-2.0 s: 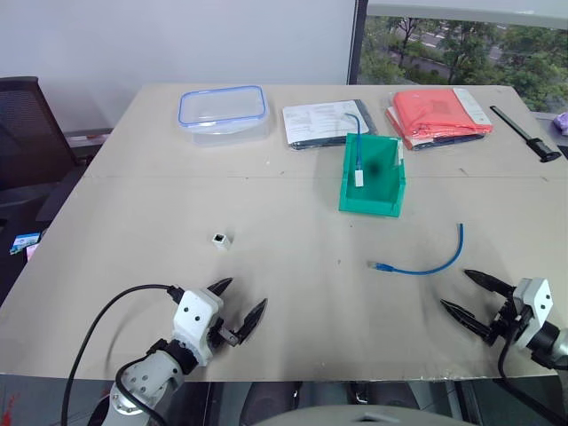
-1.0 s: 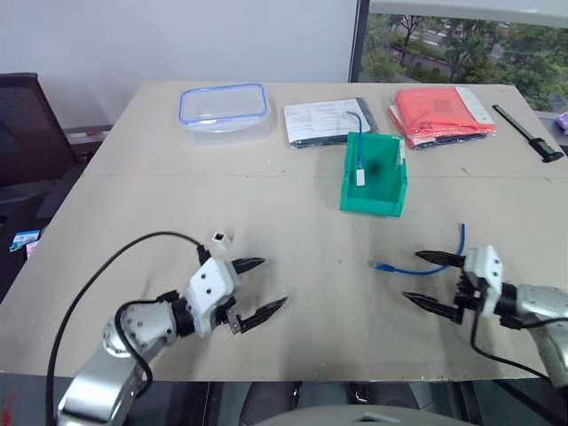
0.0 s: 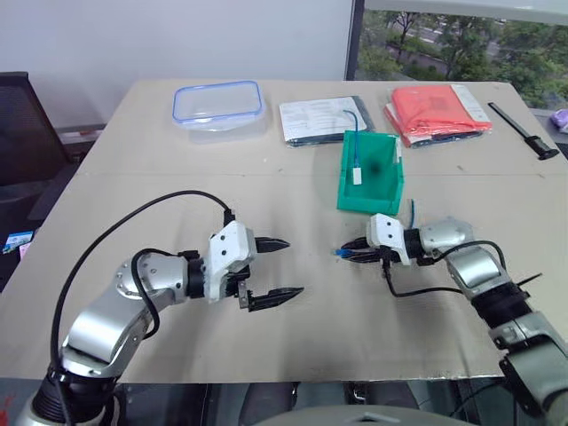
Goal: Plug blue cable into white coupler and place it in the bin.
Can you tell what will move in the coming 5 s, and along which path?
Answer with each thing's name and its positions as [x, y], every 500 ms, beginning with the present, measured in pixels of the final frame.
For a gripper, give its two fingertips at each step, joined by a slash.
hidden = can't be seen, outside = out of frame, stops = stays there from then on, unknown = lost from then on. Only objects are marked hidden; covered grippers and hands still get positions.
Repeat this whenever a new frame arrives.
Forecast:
blue cable: [386, 243] [386, 243] [386, 243] [390, 244] [406, 234] [425, 226] [428, 221] [431, 215] [438, 203] [434, 196] [423, 193]
left gripper: [290, 245]/[304, 288] [314, 243]/[328, 279] [337, 234]/[347, 262] [347, 255]/[348, 260] [368, 247]/[368, 252] [380, 244]/[378, 249] [381, 247]/[381, 251] [378, 253]/[382, 257] [331, 234]/[348, 245] [274, 211]/[304, 225] [238, 229]/[273, 239]
right gripper: [342, 248]/[341, 256] [394, 228]/[380, 264] [422, 253]/[399, 288] [418, 257]/[400, 298] [394, 245]/[385, 258] [381, 235]/[380, 240] [386, 227]/[386, 233] [398, 217]/[398, 226] [399, 208]/[400, 218] [394, 205]/[395, 214] [380, 212]/[381, 220]

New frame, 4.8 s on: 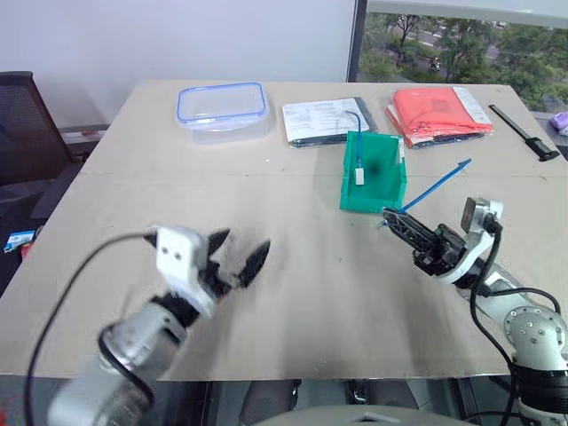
blue cable: [426, 193] [420, 193] [413, 193] [393, 194] [375, 194] [362, 194] [355, 196] [354, 192] [364, 169] [385, 129] [383, 119]
white coupler: hidden hidden hidden [306, 237] [327, 248] [339, 254] [335, 255] [334, 253] [337, 237] [360, 195] [366, 183]
left gripper: [230, 229]/[270, 240] [251, 229]/[278, 238] [273, 229]/[287, 237] [311, 233]/[318, 242] [333, 244]/[337, 254] [345, 251]/[348, 261] [341, 252]/[345, 263] [337, 250]/[342, 264] [327, 229]/[337, 259] [312, 187]/[335, 217] [292, 176]/[323, 201]
right gripper: [383, 209]/[385, 217] [375, 217]/[375, 225] [367, 226]/[365, 234] [350, 236]/[348, 245] [340, 238]/[338, 247] [333, 239]/[331, 248] [330, 241]/[328, 251] [329, 239]/[328, 248] [335, 216]/[333, 225] [358, 172]/[356, 178] [407, 138]/[390, 147]

